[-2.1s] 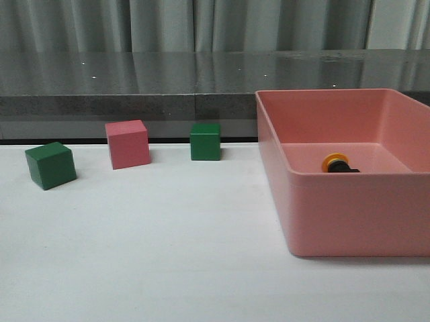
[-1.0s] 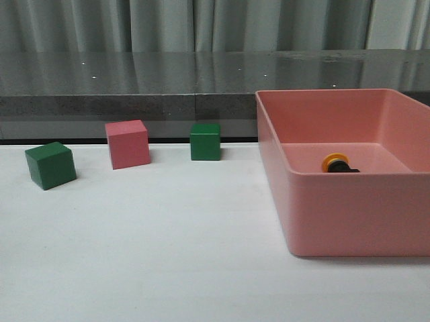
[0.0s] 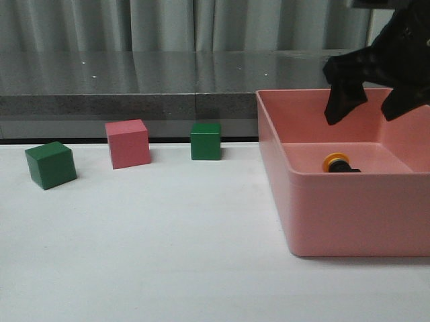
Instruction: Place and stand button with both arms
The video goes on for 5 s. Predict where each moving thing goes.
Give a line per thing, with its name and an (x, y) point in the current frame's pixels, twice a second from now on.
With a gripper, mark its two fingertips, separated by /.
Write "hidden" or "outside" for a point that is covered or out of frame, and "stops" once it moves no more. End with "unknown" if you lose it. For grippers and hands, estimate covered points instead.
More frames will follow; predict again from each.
yellow-capped push button: (344, 172) (344, 172) (270, 180) (197, 188) (138, 196) (140, 202) (142, 207) stops
robot's right gripper: (338, 112)/(384, 109) (335, 176)/(366, 174) (305, 100)/(331, 94) (150, 134)/(161, 113) (139, 209)/(146, 184) (132, 168)/(148, 139) (288, 9)/(288, 9) outside outside stops

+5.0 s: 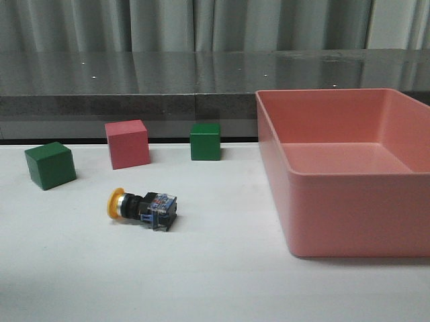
yellow-capped push button: (142, 209) (142, 209) (142, 209) (143, 209) (143, 210) (144, 210) (132, 192) (103, 144) (104, 149) (103, 171) (99, 178)
robot's left gripper: outside (114, 79)/(107, 91) (142, 107)/(135, 117) (135, 147)/(121, 164) (135, 169)/(125, 192) (138, 207)/(128, 230) (133, 225)/(124, 239) (82, 124)/(72, 137) (101, 110)/(86, 125) (98, 144)/(83, 159) (94, 147)/(79, 162)

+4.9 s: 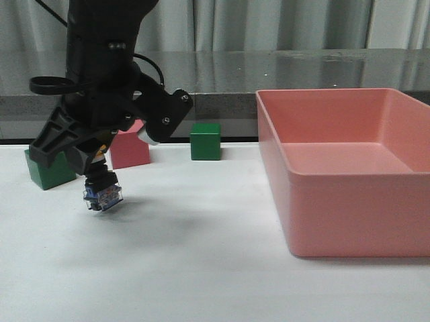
yellow-capped push button: (99, 178) (99, 177) (92, 187) stops
robot's left gripper: (94, 147)/(79, 162) (96, 145)/(77, 163) (87, 143)/(58, 169) outside outside outside outside outside outside outside outside

